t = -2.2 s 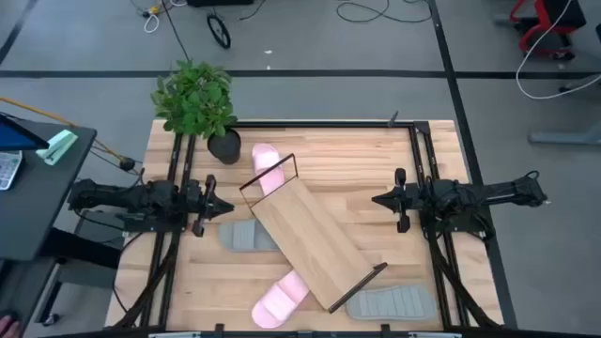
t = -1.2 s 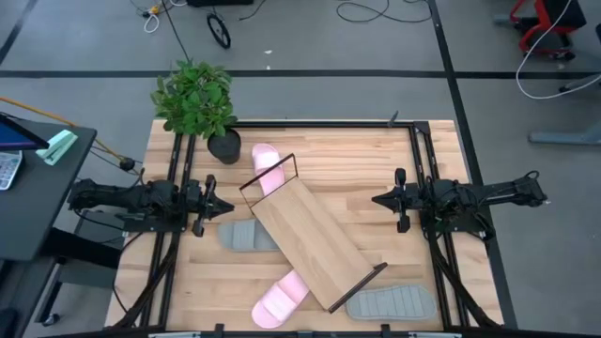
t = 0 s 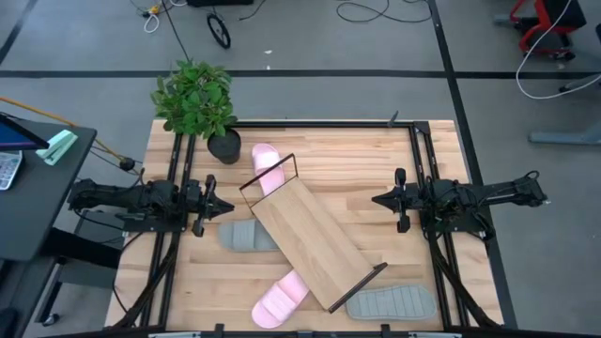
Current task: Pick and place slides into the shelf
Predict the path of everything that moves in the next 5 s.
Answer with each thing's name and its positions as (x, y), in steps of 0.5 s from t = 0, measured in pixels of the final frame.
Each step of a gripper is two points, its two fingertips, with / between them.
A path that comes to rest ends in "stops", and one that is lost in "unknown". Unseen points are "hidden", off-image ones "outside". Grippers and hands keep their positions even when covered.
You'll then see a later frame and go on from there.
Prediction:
robot's left gripper: (234, 207)/(234, 210) (234, 208)/(234, 209) (234, 207)/(233, 209) (220, 182)/(219, 183) (212, 173)/(212, 173) (213, 174)/(213, 175) (221, 173)/(221, 174) (244, 179)/(244, 180) (250, 183)/(250, 185) (237, 210)/(238, 211) (221, 233)/(223, 234)
robot's right gripper: (371, 200)/(371, 199) (371, 200)/(371, 199) (371, 199)/(371, 199) (380, 186)/(380, 185) (389, 168)/(389, 167) (404, 163)/(404, 163) (400, 177)/(400, 177) (372, 178)/(372, 178) (365, 168)/(365, 168) stops

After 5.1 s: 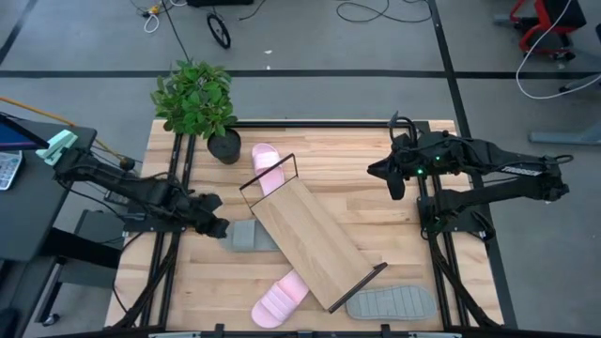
gray slide with wide strap: (257, 236) (257, 236) (257, 236) (258, 236) (259, 236) (259, 236) (258, 236) (255, 239) (245, 249) (234, 245) (236, 229)
robot's left gripper: (224, 236)/(227, 237) (226, 237)/(234, 239) (226, 231)/(237, 233) (229, 231)/(241, 233) (237, 235)/(249, 237) (238, 236)/(248, 238) (238, 237)/(239, 237) (233, 243)/(234, 243) (224, 251)/(225, 252) (209, 253)/(209, 254) (223, 223)/(223, 223)

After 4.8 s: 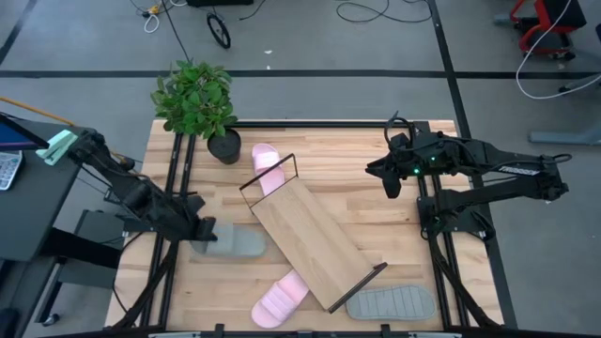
gray slide with wide strap: (227, 240) (254, 220) (300, 234) (314, 246) (328, 258) (332, 269) (333, 277) (333, 280) stops
robot's left gripper: (216, 239)/(217, 239) (240, 220)/(241, 220) (288, 241)/(289, 241) (317, 265)/(317, 265) (324, 269)/(324, 269) (326, 277)/(326, 277) (326, 286)/(326, 286) (325, 288)/(326, 288) stops

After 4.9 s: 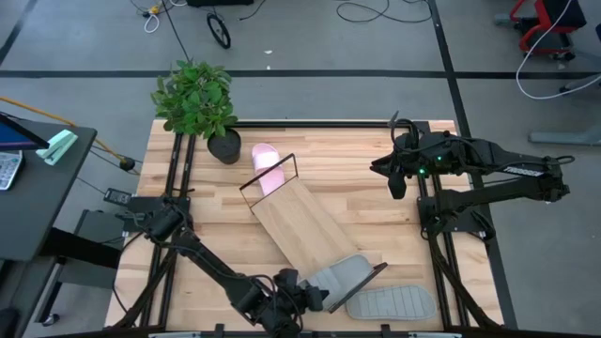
robot's left gripper: (323, 291)/(328, 290) (324, 292)/(332, 291) (320, 297)/(331, 296) (318, 296)/(329, 294) (316, 301)/(329, 299) (306, 305)/(319, 305) (266, 261)/(280, 264) (241, 204)/(254, 210) (258, 211)/(265, 214) (262, 205)/(269, 208) (262, 204)/(269, 207)
robot's right gripper: (369, 168)/(371, 164) (369, 169)/(371, 164) (370, 169)/(371, 165) (369, 169)/(371, 165) (370, 170)/(371, 165) (371, 173)/(373, 169) (398, 181)/(400, 178) (416, 203)/(417, 200) (421, 238)/(421, 236) (417, 253)/(416, 250) (422, 276)/(420, 271)

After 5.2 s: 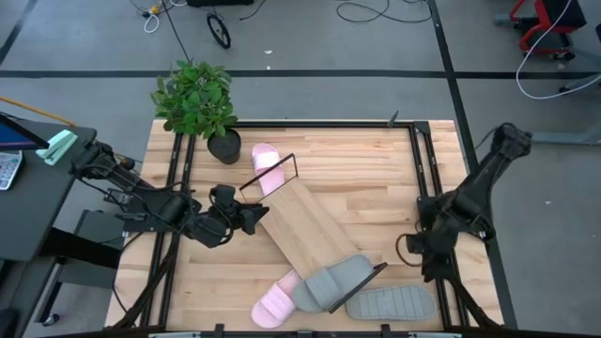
gray slide with ribbed sole: (392, 303) (392, 303) (392, 303) (393, 304) (394, 304) (397, 302) (406, 297) (416, 299) (419, 308) (419, 318) (392, 250)
robot's right gripper: (426, 284)/(423, 277) (423, 298)/(422, 282) (420, 299)/(420, 284) (419, 302)/(420, 286) (419, 299)/(419, 293) (428, 294)/(428, 294) (442, 292)/(442, 292) (449, 287)/(449, 287) (458, 299)/(458, 299) (461, 310)/(461, 310) (434, 242)/(434, 242)

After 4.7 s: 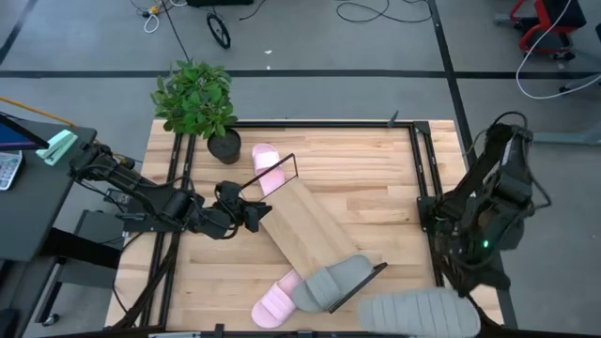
gray slide with ribbed sole: (420, 313) (373, 208) (393, 214) (399, 219) (405, 224) (404, 227) stops
robot's right gripper: (463, 298)/(463, 298) (415, 214)/(415, 214) (404, 200)/(404, 200) (401, 191)/(401, 191) (402, 194)/(403, 191) (412, 219)/(408, 206) (398, 238)/(393, 222) (404, 231)/(399, 219) (389, 232)/(383, 219) (396, 245)/(388, 227) (395, 247)/(390, 227)

